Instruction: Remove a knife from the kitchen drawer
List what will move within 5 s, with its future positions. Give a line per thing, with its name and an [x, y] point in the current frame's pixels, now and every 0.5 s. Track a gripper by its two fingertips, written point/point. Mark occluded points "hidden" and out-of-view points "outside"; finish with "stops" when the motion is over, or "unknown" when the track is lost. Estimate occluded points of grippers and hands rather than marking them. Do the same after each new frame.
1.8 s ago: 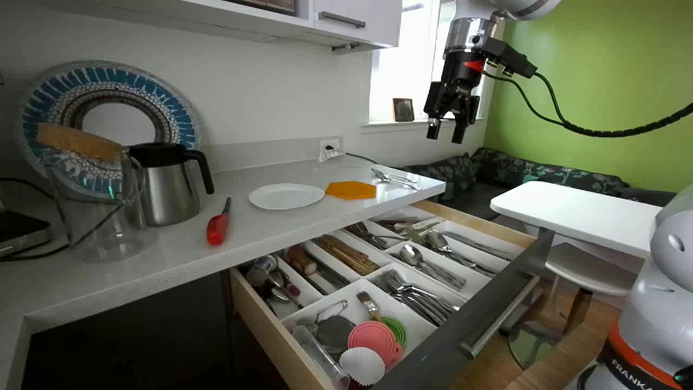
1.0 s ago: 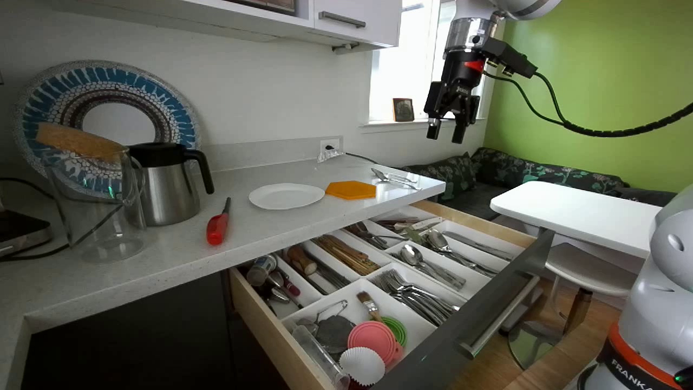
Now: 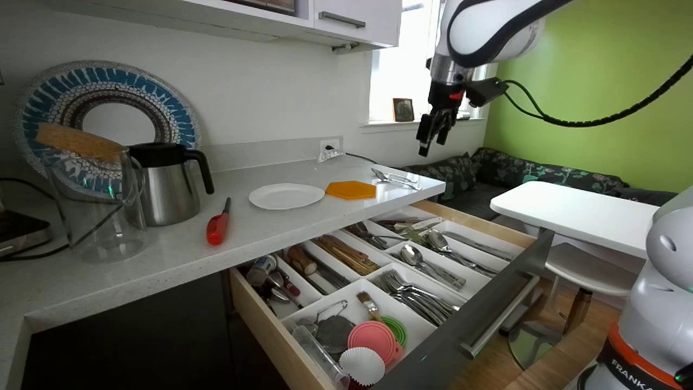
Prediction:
gripper: [440, 144]/[424, 155] [449, 162]/[444, 181] [450, 164]/[445, 183] [449, 175]/[452, 194] [442, 186]/[451, 206] [438, 195]/[446, 215] [431, 200]/[442, 220] [432, 207]/[438, 219] [432, 209]/[437, 219] [429, 215]/[434, 224] [428, 220]/[431, 226]

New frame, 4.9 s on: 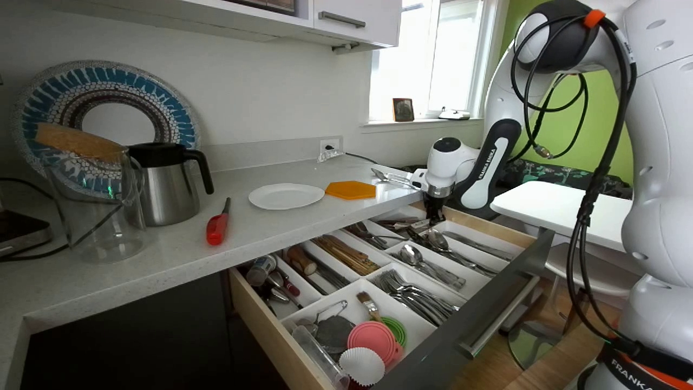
silver table knife: [420, 224] [420, 225] [421, 223] [427, 220] [438, 219] [447, 210] [448, 176] [437, 156] [417, 149] [417, 150] [422, 159]
gripper: [428, 219]/[431, 225] [429, 223]/[431, 227] [431, 221]/[433, 225] [439, 218]/[441, 222] [454, 216]/[457, 220] [461, 211]/[465, 214] [468, 181]/[471, 184] [455, 154]/[455, 157] [435, 156]/[433, 159] [435, 156]/[433, 159] [439, 163]/[436, 166]

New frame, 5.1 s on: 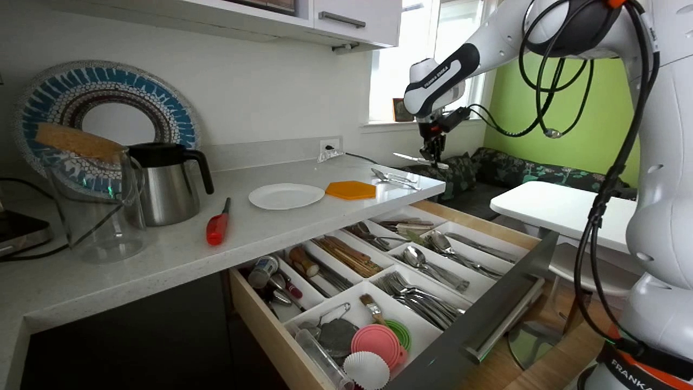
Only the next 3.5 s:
silver table knife: [422, 160] [421, 168] [417, 174] stops
gripper: [439, 164]/[436, 167] [437, 171]/[434, 174] [433, 177]/[430, 179] [430, 177]/[427, 180] [431, 171]/[424, 177] [435, 149]/[423, 159] [441, 144]/[429, 152] [471, 151]/[454, 157]

